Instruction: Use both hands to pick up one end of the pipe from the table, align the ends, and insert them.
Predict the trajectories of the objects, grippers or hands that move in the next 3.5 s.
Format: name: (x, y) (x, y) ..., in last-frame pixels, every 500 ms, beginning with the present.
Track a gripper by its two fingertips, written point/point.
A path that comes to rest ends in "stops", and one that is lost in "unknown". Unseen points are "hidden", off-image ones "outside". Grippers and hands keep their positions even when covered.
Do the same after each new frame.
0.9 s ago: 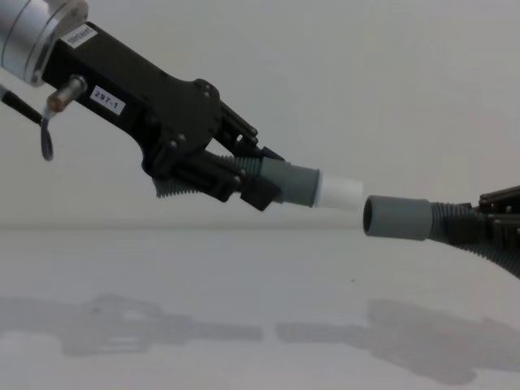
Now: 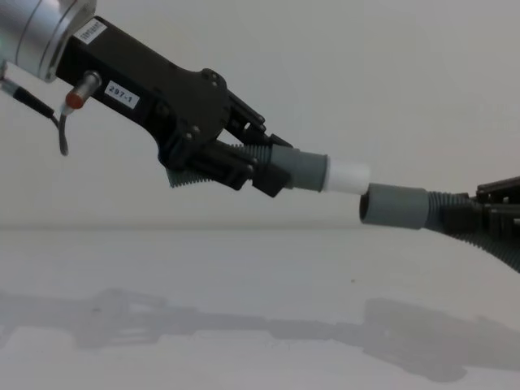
gray hose with white connector: (268, 167) (262, 163) (260, 157) (257, 162) (254, 163) (257, 166) (260, 177) (265, 175)
gray hose with socket: (444, 218) (442, 213) (440, 210) (440, 205) (439, 200) (437, 196) (436, 193) (435, 189)
robot's left gripper: (290, 159)/(286, 182) (284, 154)/(280, 177) (282, 148)/(278, 171) (278, 154)/(274, 177) (275, 154)/(271, 177) (277, 157)/(274, 180) (281, 170)/(278, 193) (285, 165)/(282, 188)
robot's right gripper: (443, 210)/(442, 202) (441, 205)/(439, 197) (437, 201)/(436, 193) (437, 197)/(435, 189) (435, 192)/(434, 184) (431, 187)/(430, 179) (430, 180)/(428, 173) (428, 175)/(427, 168)

